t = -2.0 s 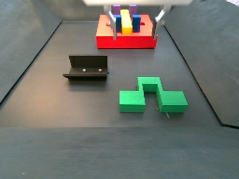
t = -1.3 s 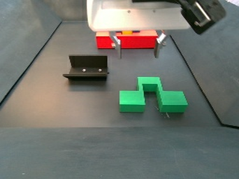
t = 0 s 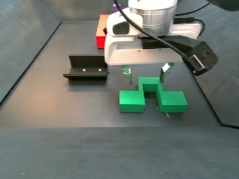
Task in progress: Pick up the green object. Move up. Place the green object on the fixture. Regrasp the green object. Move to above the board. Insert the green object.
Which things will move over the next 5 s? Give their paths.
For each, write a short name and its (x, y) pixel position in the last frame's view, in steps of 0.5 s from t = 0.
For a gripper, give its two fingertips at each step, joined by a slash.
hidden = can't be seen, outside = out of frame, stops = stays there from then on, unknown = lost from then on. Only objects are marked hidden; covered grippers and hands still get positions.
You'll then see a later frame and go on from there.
green arch-shaped block: (152, 96) (152, 96) (152, 96) (151, 94) (150, 93) (152, 88) (154, 76) (153, 56) (145, 41) (132, 31) (118, 21)
gripper: (130, 82)/(159, 81) (132, 84)/(161, 83) (139, 86)/(152, 85) (139, 84)/(151, 84) (139, 84)/(151, 84) (139, 81)/(151, 81) (142, 67)/(155, 67) (141, 46)/(156, 48) (138, 21)/(154, 24) (127, 8)/(143, 13) (113, 6)/(129, 9)

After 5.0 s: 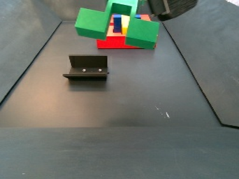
green arch-shaped block: (118, 21) (110, 22) (103, 30) (94, 42) (88, 50) (85, 47) (82, 49) (79, 50) (80, 53) (79, 55) (80, 58)
gripper: (113, 6)/(129, 9) (105, 5)/(120, 6) (97, 15)/(112, 15) (90, 29)/(102, 29) (79, 36)/(92, 35) (78, 30)/(91, 31) (74, 29)/(86, 30) (75, 35)/(86, 36) (74, 37)/(86, 38) (75, 39)/(87, 40) (76, 43)/(88, 44)

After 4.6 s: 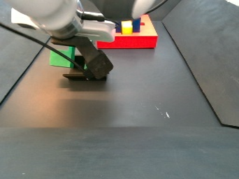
green arch-shaped block: (79, 55) (81, 58) (84, 60) (86, 60) stops
gripper: (75, 39)/(87, 41) (78, 44)/(89, 46) (80, 45)/(91, 47) (81, 46)/(93, 47) (73, 39)/(99, 42) (69, 17)/(99, 22) (73, 11)/(101, 14) (75, 9)/(102, 10) (77, 5)/(102, 5) (76, 6)/(100, 5) (74, 14)/(99, 12)

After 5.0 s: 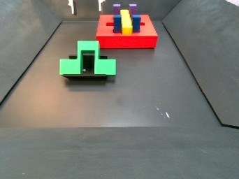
gripper: (74, 14)/(99, 12) (69, 21)/(94, 18) (68, 28)/(94, 26) (71, 34)/(97, 33) (67, 36)/(94, 34) (71, 39)/(98, 36) (73, 43)/(100, 41) (74, 51)/(100, 48) (73, 53)/(99, 50) (80, 51)/(92, 50) (81, 51)/(93, 50)

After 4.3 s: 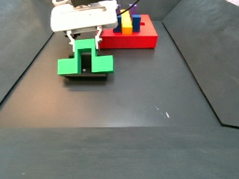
green arch-shaped block: (86, 59) (86, 58) (86, 57) (81, 40) hidden hidden hidden hidden hidden hidden hidden
gripper: (80, 52)/(91, 50) (81, 51)/(93, 50) (80, 51)/(92, 49) (77, 42)/(89, 40) outside outside outside outside outside outside outside

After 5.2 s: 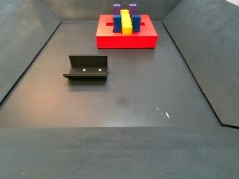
green arch-shaped block: hidden hidden (126, 0) (126, 1) (126, 2) (125, 2) (126, 2) (127, 3) (128, 4) (127, 5) (125, 6)

